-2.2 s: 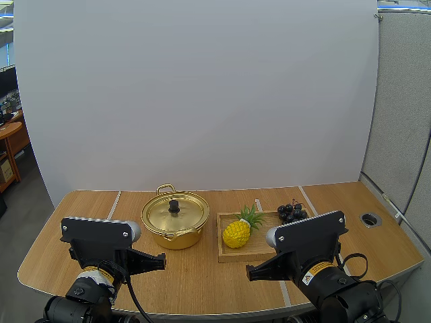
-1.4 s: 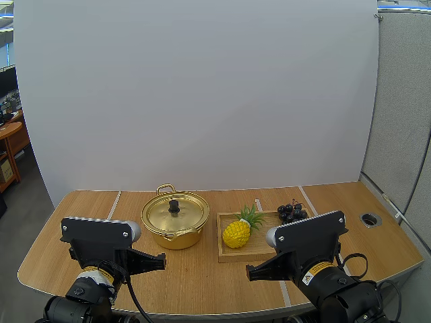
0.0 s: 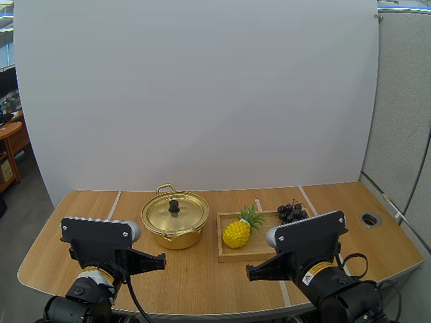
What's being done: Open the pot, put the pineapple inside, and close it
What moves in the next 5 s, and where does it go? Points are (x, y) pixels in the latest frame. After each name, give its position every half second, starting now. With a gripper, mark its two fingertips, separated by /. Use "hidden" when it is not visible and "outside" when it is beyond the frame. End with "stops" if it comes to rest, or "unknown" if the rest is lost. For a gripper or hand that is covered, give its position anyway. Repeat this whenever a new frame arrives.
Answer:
left gripper: (121, 239)/(125, 240) (121, 239)/(125, 240) (121, 239)/(125, 240) (121, 239)/(125, 240) (121, 239)/(125, 240) (121, 239)/(125, 240) (121, 239)/(125, 240) (111, 220)/(116, 220) (92, 181)/(98, 181) (91, 168)/(98, 168) (103, 171)/(110, 171)
right gripper: (280, 245)/(284, 244) (280, 245)/(284, 244) (280, 245)/(284, 244) (280, 245)/(284, 244) (280, 245)/(284, 244) (280, 245)/(284, 244) (280, 245)/(284, 244) (283, 229)/(287, 228) (293, 190)/(298, 189) (298, 172)/(305, 172) (289, 179)/(297, 178)

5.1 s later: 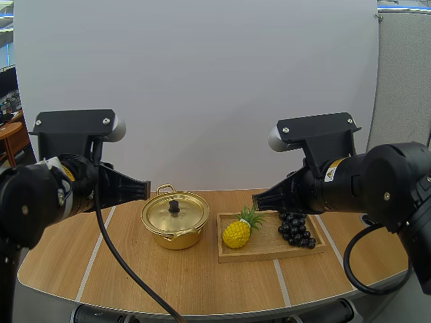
gold pot lid with black knob: (174, 211) (174, 211) (174, 211) (174, 211) (174, 211) (175, 211) (175, 210) (171, 182) (157, 66) hidden hidden
left gripper: (105, 171)/(111, 172) (116, 182)/(139, 189) (131, 190)/(160, 200) (150, 195)/(174, 204) (164, 201)/(183, 208) (167, 204)/(181, 208) (169, 204)/(180, 207) (164, 176)/(176, 181) (147, 60)/(163, 65) outside outside
right gripper: (288, 180)/(296, 179) (271, 190)/(302, 184) (263, 194)/(305, 186) (263, 194)/(305, 186) (263, 194)/(305, 186) (263, 194)/(305, 186) (263, 194)/(305, 186) (263, 194)/(305, 186) (263, 194)/(305, 186) (261, 192)/(303, 188) (257, 192)/(299, 193)

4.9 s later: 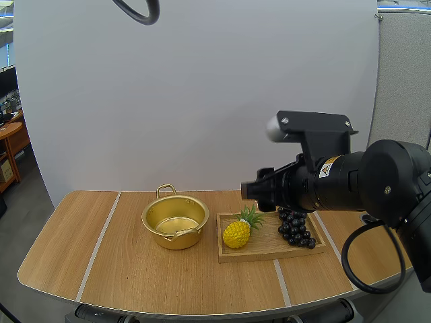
toy pineapple: (241, 229) (241, 229) (241, 229) (241, 229) (241, 229) (241, 229) (241, 229) (239, 223) (228, 210) (188, 186) (171, 192)
right gripper: (259, 190)/(302, 189) (243, 207)/(280, 217) (240, 213)/(271, 227) (227, 199)/(260, 215) (228, 213)/(257, 227) (227, 220)/(255, 235) (224, 227)/(251, 241) (223, 222)/(247, 236) (214, 212)/(238, 221) (178, 197)/(203, 189) (163, 204)/(187, 194)

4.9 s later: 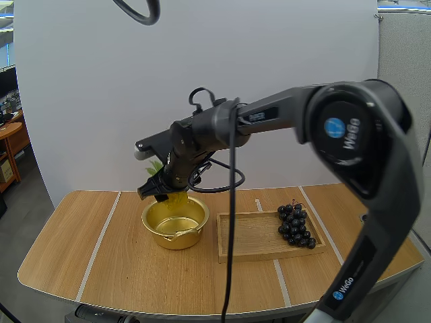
toy pineapple: (170, 189) (175, 206) (179, 220) (178, 223) stops
right gripper: (162, 201)/(187, 191) (166, 215)/(191, 205) (170, 225)/(194, 214) (168, 208)/(197, 195) (179, 161)/(220, 147) (222, 121)/(275, 106) (254, 148)/(289, 137) (267, 200)/(281, 195) (263, 228)/(271, 225) (252, 245)/(259, 241) (258, 242)/(272, 231)

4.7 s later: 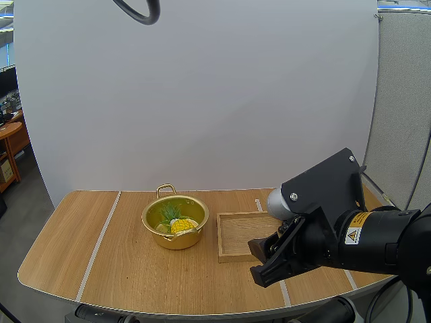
gold pot lid with black knob: hidden hidden hidden hidden (147, 19) (151, 60) (158, 120) (167, 164) (171, 191) (173, 200) (174, 206)
left gripper: outside outside outside outside (135, 8)/(152, 13) (139, 50)/(155, 55) (148, 111)/(163, 117) (159, 157)/(171, 161) (165, 184)/(176, 188) (167, 193)/(178, 197) (168, 199)/(179, 203)
right gripper: (249, 247)/(256, 243) (265, 239)/(282, 223) (265, 241)/(283, 225) stops

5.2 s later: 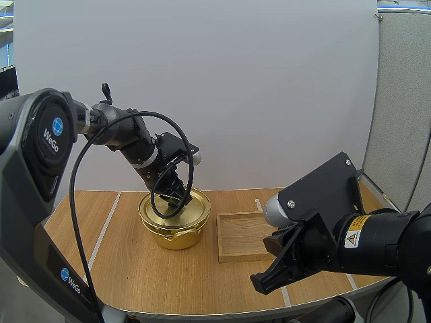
left gripper: (168, 202)/(179, 206) (169, 202)/(179, 206) (169, 205)/(180, 209) (169, 207)/(180, 210) (169, 207)/(180, 210) (167, 206)/(183, 211) (164, 199)/(186, 206) (162, 182)/(187, 190) (160, 165)/(187, 174) (145, 151)/(183, 166) (121, 139)/(175, 162)

